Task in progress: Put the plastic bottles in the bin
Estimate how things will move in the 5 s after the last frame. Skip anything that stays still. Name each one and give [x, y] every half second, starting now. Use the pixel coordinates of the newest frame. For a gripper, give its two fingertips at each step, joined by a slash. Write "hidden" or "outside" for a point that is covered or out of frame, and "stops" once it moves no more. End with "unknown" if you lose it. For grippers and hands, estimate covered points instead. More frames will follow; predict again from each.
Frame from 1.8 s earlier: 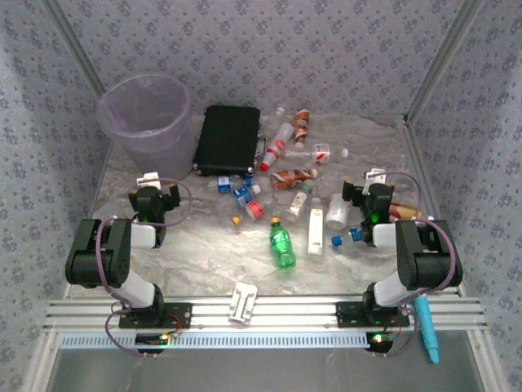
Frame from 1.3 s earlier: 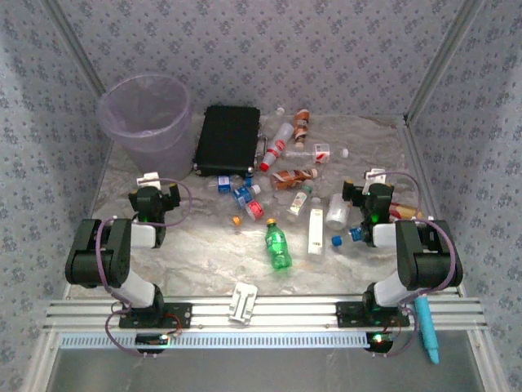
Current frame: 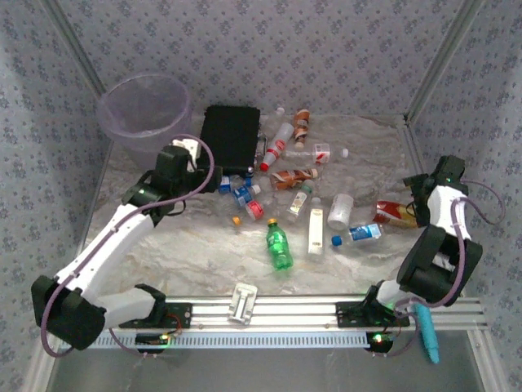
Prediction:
yellow and red label bottle: [399, 215] [394, 212] [388, 203] [385, 197] [385, 196] [383, 195] [381, 177] [355, 170] [328, 163] [302, 156] [255, 113]
robot's left gripper: [184, 169]/[215, 171] [201, 166]/[231, 173] [215, 160]/[244, 168] [251, 160]/[277, 168] [248, 162]/[274, 170] [246, 163]/[272, 171] [260, 161]/[285, 167] [294, 163]/[311, 162] [298, 166]/[312, 164] [298, 169]/[309, 167] [258, 114]/[271, 114]
robot's right gripper: [410, 188]/[419, 217] [400, 200]/[406, 226] [399, 190]/[406, 210] [381, 150]/[395, 169] [389, 173]/[403, 198] [388, 184]/[396, 202] [383, 164]/[393, 178] [310, 147]/[322, 156] [297, 141]/[308, 151] [295, 135]/[314, 151] [335, 140]/[358, 156]

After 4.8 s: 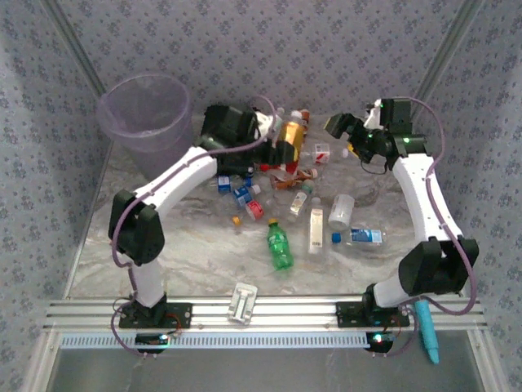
yellow and red label bottle: [289, 147] [206, 62] [136, 65] [146, 90] [157, 111] hidden hidden hidden hidden hidden hidden
blue label bottle with blue cap: [360, 237] [360, 237] [360, 237] [360, 237] [360, 237] [360, 237] [360, 237] [360, 237] [360, 237] [360, 238] [360, 215]
robot's left gripper: [283, 157]/[296, 156] [202, 78]/[218, 76] [133, 78]/[151, 72] [143, 109]/[160, 105] [148, 124]/[166, 121] [148, 132]/[175, 128] [139, 116]/[168, 113] [132, 101]/[164, 99] [142, 104]/[178, 106] [216, 164]/[243, 167] [245, 163]/[267, 162]
robot's right gripper: [327, 129]/[347, 146] [338, 162]/[362, 176] [340, 171]/[365, 184] [347, 182]/[373, 196] [350, 187]/[375, 201] [352, 189]/[377, 204] [366, 195]/[388, 217] [366, 222]/[381, 250] [368, 226]/[377, 253] [369, 231]/[376, 251] [370, 204]/[377, 220]

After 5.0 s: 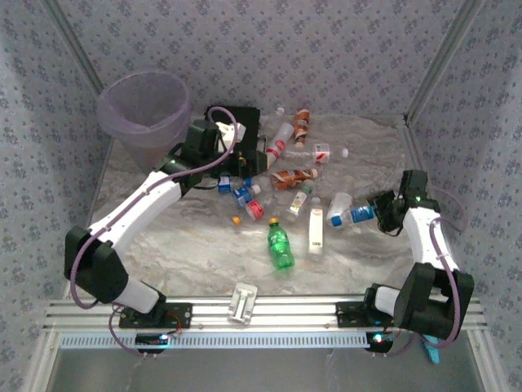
blue label bottle with blue cap: [360, 215] [326, 192] [304, 177] [301, 173] [298, 170] [282, 131] [174, 69] [147, 69] [156, 96] hidden hidden
robot's left gripper: [246, 163]/[267, 162] [282, 177]/[299, 182] [289, 176]/[306, 182] [292, 175]/[302, 178] [290, 173]/[299, 176] [275, 132]/[286, 136] [167, 75]/[182, 75] [132, 64]/[146, 62] [150, 104]/[163, 103] [165, 138]/[177, 137] [157, 137]/[182, 136]
robot's right gripper: [369, 203]/[377, 219] [319, 155]/[332, 161] [294, 154]/[307, 160] [290, 155]/[303, 161] [301, 148]/[320, 157] [335, 153]/[355, 166] [339, 173]/[359, 186] [342, 176]/[362, 189] [342, 182]/[363, 194] [343, 184]/[365, 195] [343, 186]/[365, 198]

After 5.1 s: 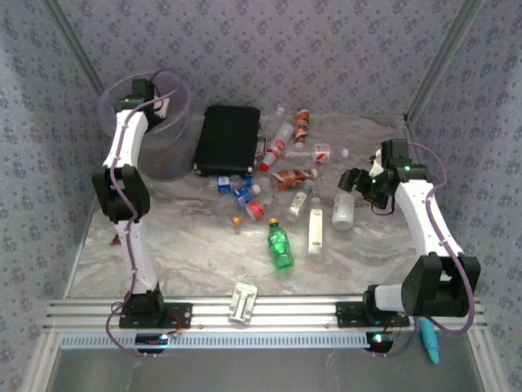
wide clear bottle with white label: [343, 205] [343, 205] [343, 205] [343, 204] [343, 201] [338, 186] [313, 178] [290, 174] [291, 173] [289, 163] [265, 132]
robot's left gripper: [157, 136]/[182, 135] [148, 114]/[177, 114] [138, 105]/[169, 105] [135, 114]/[170, 115] [194, 160]/[222, 160] [254, 177]/[274, 176] [282, 184]/[301, 182] [287, 184]/[300, 183] [289, 184]/[300, 182] [287, 181]/[298, 181] [271, 145]/[284, 146]
robot's right gripper: [343, 187]/[365, 199] [342, 199]/[366, 210] [338, 185]/[361, 195] [338, 189]/[356, 197] [339, 186]/[354, 194] [341, 169]/[355, 176] [294, 156]/[306, 163] [282, 153]/[294, 159] [284, 153]/[300, 161] [331, 134]/[348, 148] [343, 154]/[361, 168]

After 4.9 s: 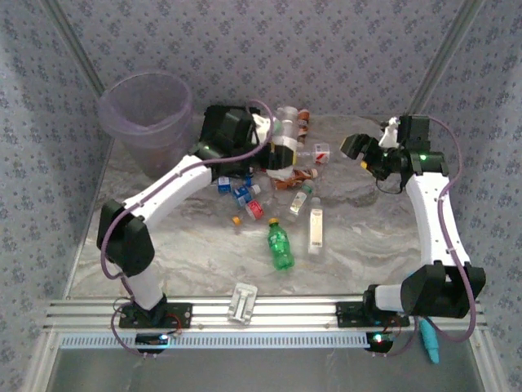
wide clear bottle with white label: [283, 145] [195, 81] [153, 74] [151, 92] [160, 103] hidden hidden hidden hidden hidden hidden
translucent purple bin: [150, 124] [150, 124] [150, 124] [150, 124] [150, 124] [148, 128] [145, 135] stops
robot's left gripper: [281, 158]/[293, 158] [197, 90]/[212, 89] [143, 83]/[161, 79] [149, 116]/[166, 114] [156, 127]/[171, 126] [161, 139]/[178, 137] [157, 136]/[182, 134] [147, 115]/[176, 115] [133, 141]/[165, 138] [128, 134]/[161, 129] [120, 140]/[153, 131]
robot's right gripper: [344, 149]/[362, 163] [343, 163]/[362, 176] [343, 172]/[364, 184] [341, 177]/[360, 188] [339, 183]/[357, 194] [339, 183]/[357, 194] [339, 183]/[358, 195] [336, 183]/[355, 194] [338, 177]/[357, 188] [339, 157]/[352, 179] [328, 146]/[337, 170]

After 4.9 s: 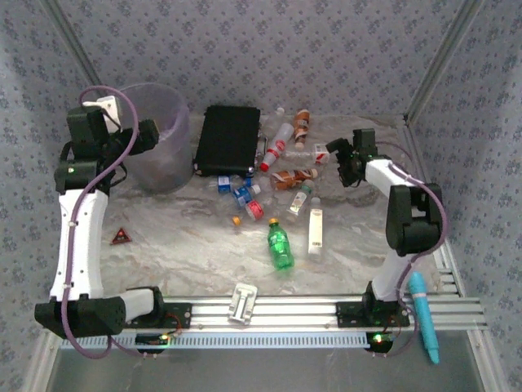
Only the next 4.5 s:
clear bottle with red and white label: [314, 154] [315, 154] [316, 156] [309, 165] [301, 175] [292, 176] [284, 171] [283, 168] [268, 122] [157, 71]
robot's left gripper: [116, 135]/[149, 127] [155, 149]/[184, 144] [194, 160]/[221, 160] [223, 160]/[248, 161] [262, 158]/[284, 166] [281, 168]/[298, 175] [285, 172]/[300, 176] [286, 169]/[297, 172] [268, 129]/[279, 132] [157, 79]/[173, 77]
robot's right gripper: [330, 150]/[340, 174] [324, 142]/[332, 165] [331, 146]/[336, 163] [351, 138]/[358, 153] [323, 145]/[337, 150] [294, 152]/[307, 155] [289, 148]/[301, 152] [292, 145]/[309, 151] [328, 139]/[347, 148] [330, 153]/[349, 163]

